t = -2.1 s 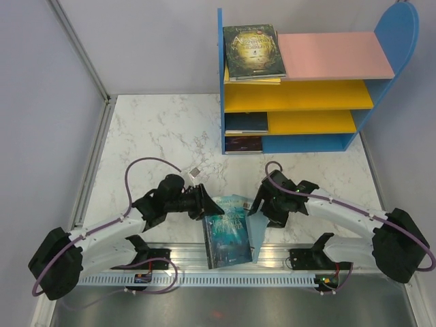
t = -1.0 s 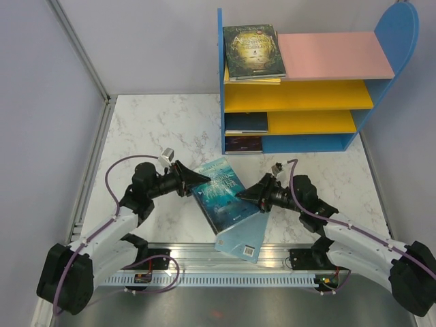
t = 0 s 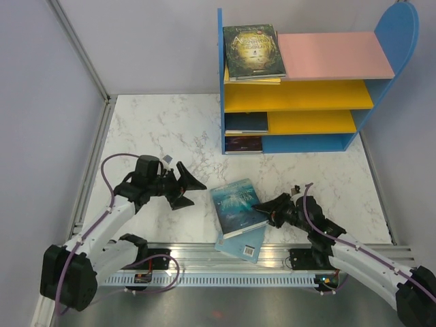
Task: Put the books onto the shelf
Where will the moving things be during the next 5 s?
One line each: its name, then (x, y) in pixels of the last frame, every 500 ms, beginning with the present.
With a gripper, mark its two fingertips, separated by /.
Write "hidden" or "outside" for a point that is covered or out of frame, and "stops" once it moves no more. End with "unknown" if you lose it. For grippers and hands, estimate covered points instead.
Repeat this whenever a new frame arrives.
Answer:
teal ocean-cover book: (239, 208) (249, 180) (256, 156) (249, 145) (247, 137) (248, 137) (246, 135) (245, 131) stops
blue, yellow and pink bookshelf: (307, 86) (307, 86) (307, 86) (305, 84) (300, 76) stops
robot's left gripper: (194, 202)/(205, 187) (189, 207)/(201, 194) (187, 208)/(200, 196) (186, 210)/(199, 198) (185, 207)/(199, 195) (186, 205)/(199, 193) (186, 204)/(199, 192) (184, 205)/(198, 194) (184, 208)/(198, 196) (189, 220)/(203, 209) (213, 233)/(227, 225)
robot's right gripper: (252, 207)/(253, 211) (269, 181)/(269, 185) (270, 161)/(270, 165) (262, 146)/(263, 149) (258, 145)/(260, 156) (258, 156)/(260, 166) (258, 148)/(258, 151) (257, 142)/(257, 145) (261, 143)/(266, 155) (272, 186)/(282, 197) (260, 219)/(271, 228)

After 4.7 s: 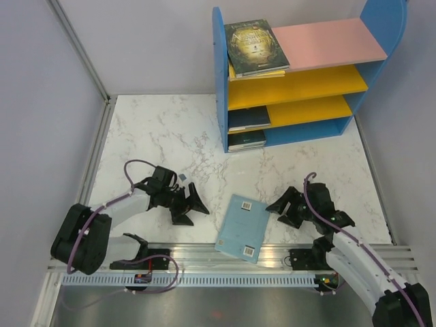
thin light blue book: (243, 228) (245, 227) (247, 222) (247, 216) (236, 210) (224, 203) (217, 199) (214, 196) (214, 188) (226, 184) (255, 179)
robot's left gripper: (194, 223)/(208, 213) (222, 233)/(234, 226) (223, 233)/(233, 226) (212, 222)/(223, 213) (210, 212)/(220, 203) (208, 195)/(211, 189) (209, 194)/(209, 194) (205, 189)/(205, 188) (202, 182)/(203, 181) (205, 191)/(207, 187) (193, 205)/(200, 199)
robot's right gripper: (267, 209)/(278, 218) (253, 221)/(264, 230) (254, 223)/(255, 224) (256, 215)/(256, 215) (237, 207)/(237, 207) (234, 202)/(234, 202) (231, 200)/(231, 201) (229, 206)/(231, 216) (228, 201)/(228, 203) (240, 201)/(240, 202) (267, 195)/(267, 195)

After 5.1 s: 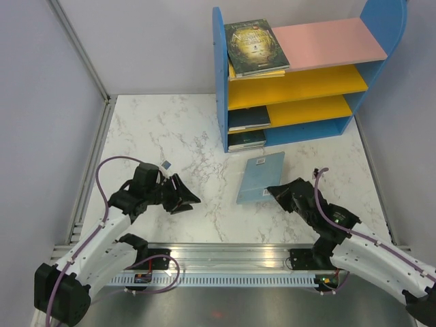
thin light blue book: (262, 178) (264, 161) (260, 153) (250, 141) (247, 136) (247, 139) (246, 140) (245, 137) (244, 133) stops
robot's left gripper: (193, 206)/(200, 200) (191, 208)/(199, 202) (191, 208)/(198, 202) (189, 205)/(196, 200) (185, 200)/(193, 195) (184, 200)/(192, 195) (184, 200)/(192, 194) (183, 200)/(190, 195) (180, 203)/(187, 198) stops
robot's right gripper: (270, 189)/(270, 189) (274, 172)/(274, 172) (270, 164)/(270, 164) (260, 151)/(260, 151) (255, 141)/(257, 145) (254, 146)/(256, 152) (253, 151)/(255, 156) (254, 146)/(255, 149) (253, 139)/(254, 141) (250, 140)/(253, 152) (250, 146)/(251, 149)

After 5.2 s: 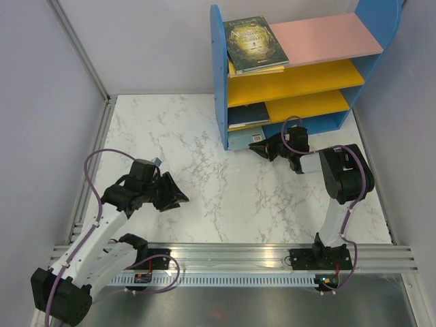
robot's left gripper: (180, 204)/(187, 199) (179, 204)/(187, 199) (179, 204)/(187, 199) (178, 200)/(186, 196) (166, 179)/(177, 175) (140, 148)/(163, 140) (130, 157)/(155, 154) (135, 165)/(157, 161) (143, 157)/(164, 155) stops
robot's right gripper: (250, 146)/(251, 147) (249, 140)/(249, 141) (248, 138)/(249, 141) (256, 154)/(259, 161) (271, 180)/(276, 185) (283, 170)/(292, 172) (285, 170)/(300, 172) (289, 161)/(307, 167) (292, 158)/(312, 164) (290, 161)/(311, 166) (294, 164)/(316, 167)

